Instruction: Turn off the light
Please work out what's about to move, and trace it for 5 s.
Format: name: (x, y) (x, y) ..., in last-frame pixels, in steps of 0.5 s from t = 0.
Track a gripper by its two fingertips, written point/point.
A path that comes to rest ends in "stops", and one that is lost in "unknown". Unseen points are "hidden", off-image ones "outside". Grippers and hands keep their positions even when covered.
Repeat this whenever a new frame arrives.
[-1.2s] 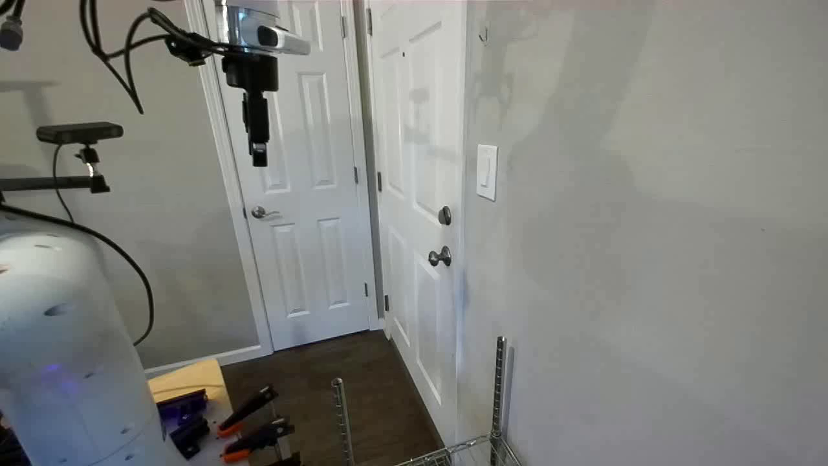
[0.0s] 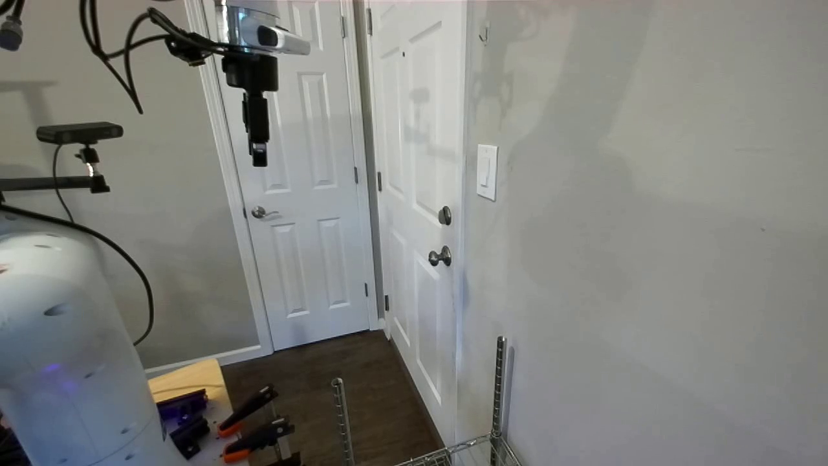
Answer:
gripper: (261, 166)/(258, 157) (261, 166)/(258, 157) (278, 164)/(276, 154) (331, 182)/(325, 170) (385, 183)/(372, 171) (388, 183)/(375, 171) (403, 171)/(386, 159) (433, 182)/(414, 171) (452, 184)/(432, 174) (455, 192)/(437, 183) (461, 191)/(446, 181)

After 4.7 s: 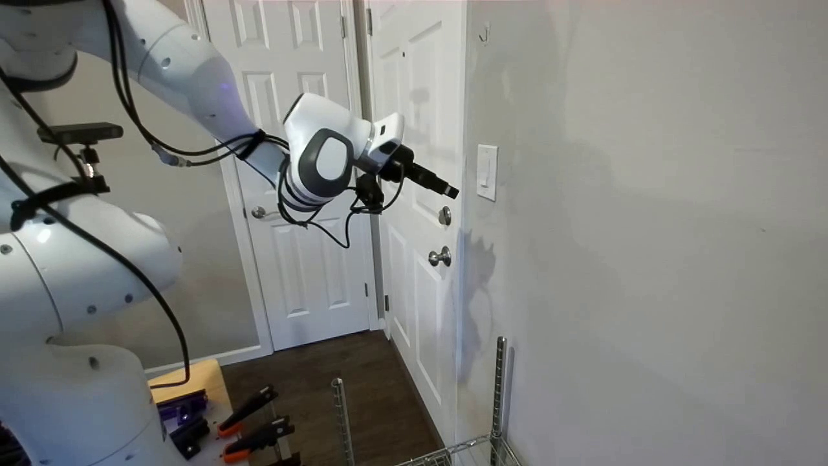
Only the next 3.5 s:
gripper: (455, 194)/(438, 184) (467, 187)/(452, 177) (487, 183)/(471, 173) (495, 190)/(480, 181) (499, 193)/(485, 185) (500, 195)/(487, 188) (456, 221)/(448, 207) (454, 221)/(446, 208)

